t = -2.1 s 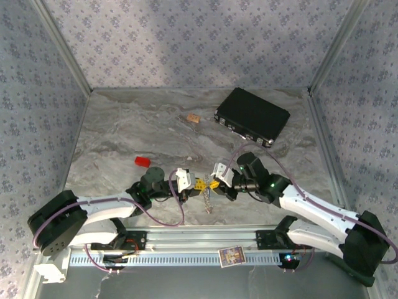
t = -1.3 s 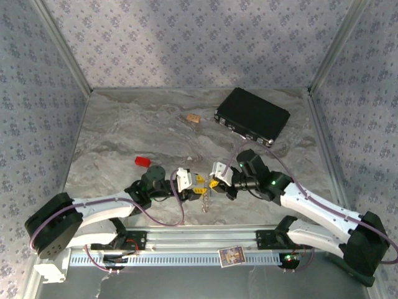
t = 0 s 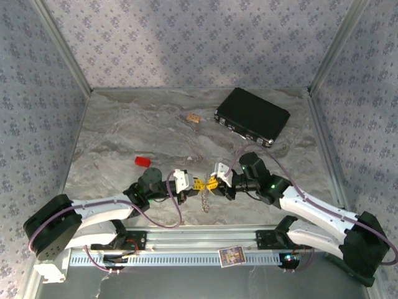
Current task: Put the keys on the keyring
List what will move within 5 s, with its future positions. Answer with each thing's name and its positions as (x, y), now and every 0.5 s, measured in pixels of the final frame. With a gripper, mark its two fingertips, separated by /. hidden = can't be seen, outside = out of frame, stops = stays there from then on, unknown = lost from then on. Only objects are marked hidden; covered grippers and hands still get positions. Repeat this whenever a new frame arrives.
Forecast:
robot's right gripper: (207, 187)/(208, 184) (208, 185)/(208, 184) (209, 187)/(209, 187) (211, 187)/(212, 181) (209, 186)/(209, 185) (208, 189)/(209, 185) (207, 186)/(207, 185) (206, 185)/(206, 185) (207, 188)/(208, 182) (210, 192)/(212, 185) (205, 196)/(208, 187)

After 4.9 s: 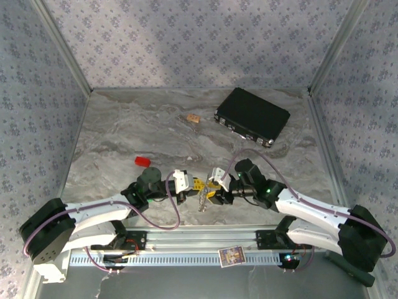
large metal keyring disc: (204, 193) (204, 192) (204, 193) (203, 192) (206, 191) (207, 185) (205, 183) stops
robot's left gripper: (204, 185)/(204, 185) (204, 184)/(204, 185) (204, 184)/(204, 184) (203, 184)/(203, 184) (202, 181)/(203, 186) (170, 152)/(181, 162) (137, 151)/(152, 152) (141, 154)/(156, 156) (143, 156)/(157, 158) (153, 155)/(167, 156) (155, 157)/(169, 158)
robot's right gripper: (206, 195)/(208, 187) (205, 193)/(208, 184) (206, 188)/(206, 188) (208, 186)/(208, 186) (211, 183)/(211, 183) (203, 174)/(203, 174) (191, 169)/(191, 168) (219, 174)/(219, 174) (228, 176)/(231, 170) (220, 177)/(224, 173) (220, 189)/(224, 186)

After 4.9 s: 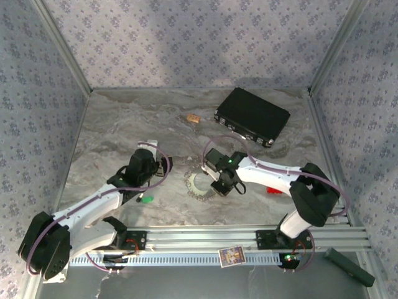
large metal keyring disc: (203, 183) (202, 182) (201, 181) (201, 180) (201, 180) (201, 179) (197, 176) (194, 182) (197, 191) stops
robot's left gripper: (155, 157)/(169, 158) (155, 157)/(169, 158) (155, 156)/(169, 158) (155, 156)/(169, 157) (155, 156)/(169, 157) (155, 156)/(168, 157) (169, 154)/(179, 160) (185, 173)/(189, 179) (193, 177)/(195, 184) (196, 181)/(196, 182) (196, 183)/(196, 183)
robot's right gripper: (220, 190)/(224, 187) (220, 188)/(223, 185) (218, 187)/(222, 183) (217, 184)/(221, 180) (217, 184)/(220, 181) (219, 181)/(219, 181) (206, 177)/(206, 177) (199, 180)/(199, 179) (197, 180)/(197, 180) (196, 181)/(196, 181) (206, 190)/(207, 183)

